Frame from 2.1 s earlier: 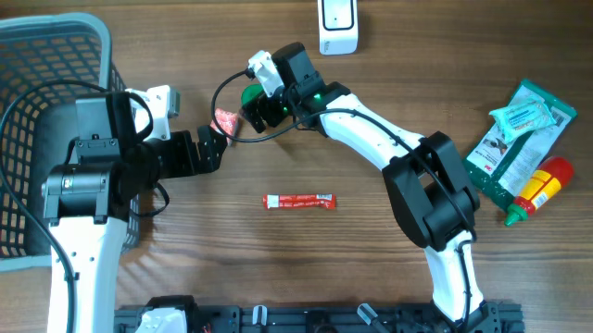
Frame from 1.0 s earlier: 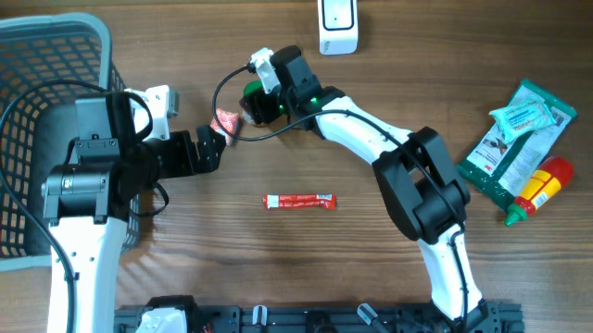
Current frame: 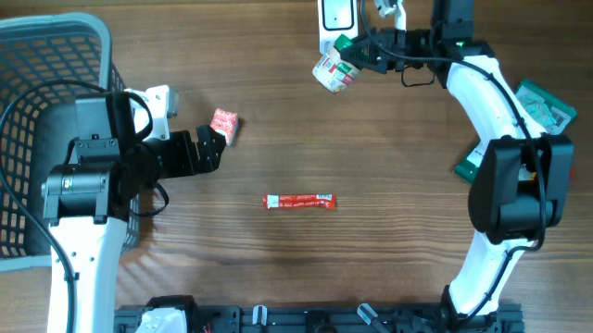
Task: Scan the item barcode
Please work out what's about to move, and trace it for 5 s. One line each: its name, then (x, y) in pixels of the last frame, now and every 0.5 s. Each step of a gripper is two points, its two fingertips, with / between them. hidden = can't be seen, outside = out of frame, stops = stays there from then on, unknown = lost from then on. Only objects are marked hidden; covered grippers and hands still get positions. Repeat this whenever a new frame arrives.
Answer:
white jar with green lid: (338, 67) (346, 74) (349, 74) (372, 76) (399, 80) (392, 82) (377, 83) (354, 57) hidden hidden hidden
robot's right gripper: (342, 56)/(337, 52) (351, 78)/(345, 50) (350, 86)/(345, 50) (408, 83)/(409, 54) (404, 87)/(405, 56) (403, 87)/(404, 55) (371, 97)/(368, 58) (340, 48)/(366, 22) (344, 32)/(364, 5) (333, 13)/outside (324, 26)/outside

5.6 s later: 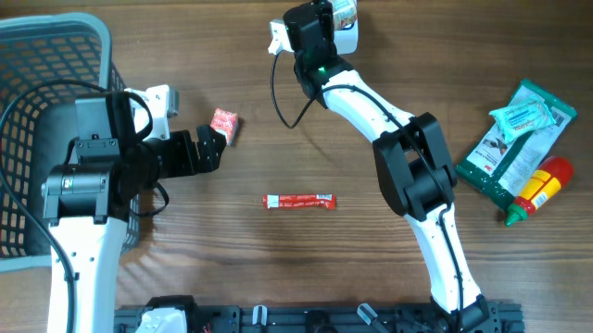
white jar with green lid: (340, 15) (404, 24) (494, 46) (497, 63) (493, 75) (489, 86) stops
robot's right gripper: (323, 26)/outside (353, 42)/(361, 15) (518, 44)/(551, 47) (482, 49)/(510, 53) (485, 61)/(513, 68) (480, 61)/(518, 71) (495, 18)/(538, 26) (363, 109)/(383, 81) (315, 189)/(334, 167) (315, 205)/(334, 182) (318, 206)/(329, 191)

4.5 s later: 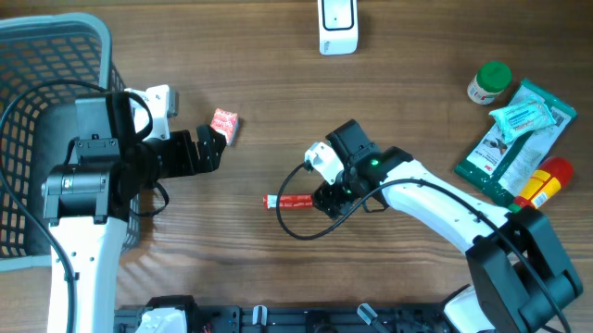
long red stick sachet: (299, 202) (299, 202) (315, 164) (322, 146) (322, 146) (322, 146) (322, 146) (322, 146) (323, 148) (323, 149) (309, 143)
robot's right gripper: (315, 205)/(334, 182) (318, 206)/(329, 191) (335, 160)/(339, 156) (331, 141)/(359, 119) (300, 158)/(317, 159) (294, 135)/(316, 167) (310, 142)/(319, 176) (302, 129)/(307, 158) (302, 136)/(305, 156) (308, 152)/(308, 152) (314, 145)/(314, 145)

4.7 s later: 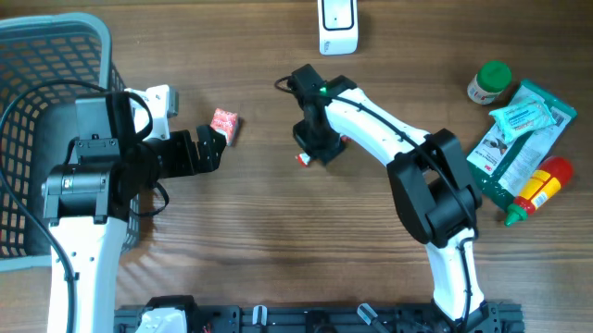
long red stick sachet: (323, 150) (300, 139) (310, 156) (312, 158) (313, 161) (314, 163) (314, 163) (314, 163) (322, 152) (324, 145) (331, 124)
robot's right gripper: (312, 155)/(313, 155) (310, 155)/(310, 155) (328, 168)/(329, 168) (320, 171)/(340, 143) (345, 117)/(388, 116) (335, 161)/(370, 152) (333, 172)/(353, 153) (324, 176)/(339, 158) (334, 161)/(334, 160) (336, 168)/(336, 167) (347, 115)/(347, 114)

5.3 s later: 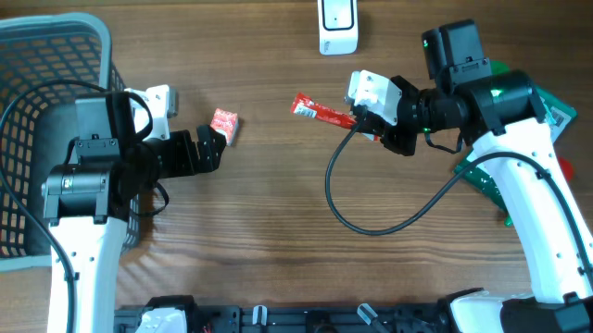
long red stick sachet: (335, 117) (347, 50) (365, 3) (367, 21) (363, 34) (363, 33) (364, 28) (365, 22) (363, 25) (360, 30) (368, 17)
robot's right gripper: (354, 126)/(354, 125) (371, 67)/(371, 66) (377, 22)/(378, 21) (373, 30)/(374, 29) (369, 41)/(369, 41) (363, 44)/(363, 43) (358, 44)/(358, 44) (361, 38)/(361, 37) (384, 28)/(384, 28) (369, 38)/(369, 38) (381, 19)/(381, 19)

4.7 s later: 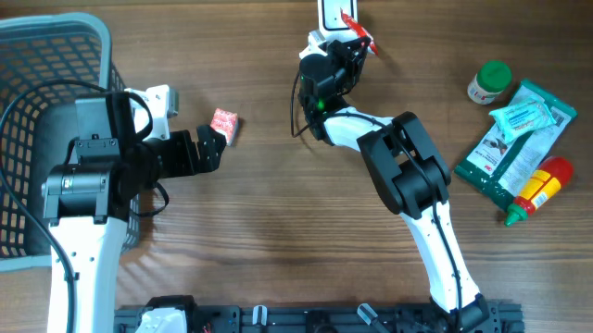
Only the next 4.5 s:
long red stick sachet: (359, 31) hidden hidden (554, 142) (554, 154) stops
robot's left gripper: (178, 145)/(223, 140) (178, 145)/(223, 140) (178, 145)/(224, 140) (178, 145)/(224, 140) (178, 145)/(224, 140) (178, 145)/(224, 140) (177, 140)/(223, 136) (182, 126)/(228, 126) (194, 132)/(228, 133) (219, 135)/(238, 136)
robot's right gripper: (367, 39)/(367, 38) (413, 10)/(413, 10) (560, 71)/(560, 71) (548, 120)/(560, 135) (484, 50)/(510, 70) (315, 80)/(342, 73) (314, 85)/(342, 80) (355, 84)/(382, 86) (373, 83)/(399, 88) (373, 82)/(399, 87)

